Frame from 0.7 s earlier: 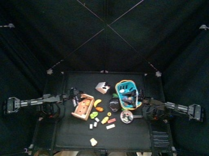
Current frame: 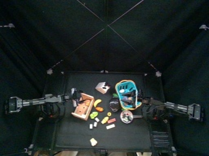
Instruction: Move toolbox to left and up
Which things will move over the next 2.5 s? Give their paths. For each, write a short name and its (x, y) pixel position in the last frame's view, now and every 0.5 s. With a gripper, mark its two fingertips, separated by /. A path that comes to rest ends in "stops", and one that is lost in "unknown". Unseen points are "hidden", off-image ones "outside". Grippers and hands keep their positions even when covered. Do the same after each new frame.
wooden toolbox: (83, 107) (83, 107) (87, 105) (89, 102) (86, 99) (84, 97)
green toy vegetable: (94, 115) (94, 115) (100, 113) (105, 112) stops
left gripper: (84, 100)/(76, 102) (82, 101)/(78, 101) (83, 99)/(80, 99) (82, 96)/(80, 97) (79, 93)/(77, 94) (77, 91)/(74, 92)

